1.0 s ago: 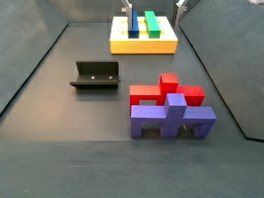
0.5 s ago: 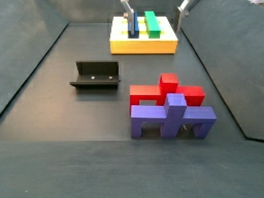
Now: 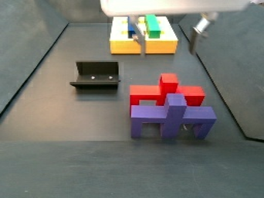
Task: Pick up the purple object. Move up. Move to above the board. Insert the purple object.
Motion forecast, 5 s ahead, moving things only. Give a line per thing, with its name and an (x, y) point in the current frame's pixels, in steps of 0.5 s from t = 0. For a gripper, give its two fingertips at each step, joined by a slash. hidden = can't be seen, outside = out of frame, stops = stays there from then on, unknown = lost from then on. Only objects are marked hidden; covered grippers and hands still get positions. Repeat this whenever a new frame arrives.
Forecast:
purple three-legged block: (173, 117) (173, 117) (177, 116) (179, 116) (179, 116) (180, 112) (186, 102) (208, 38) (183, 9) hidden hidden
gripper: (144, 54)/(190, 52) (159, 89)/(207, 88) (156, 107)/(202, 106) (168, 105)/(188, 104) (168, 104)/(189, 104) (169, 106)/(190, 106) (175, 88)/(198, 88) (198, 8)/(233, 7) outside outside outside

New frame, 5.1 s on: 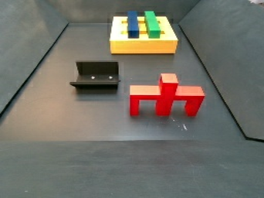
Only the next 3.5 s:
purple three-legged block: hidden hidden (142, 0) (142, 2) (142, 5) (142, 7) (142, 9) (142, 10)
gripper: outside outside outside outside outside outside outside (136, 0)/outside

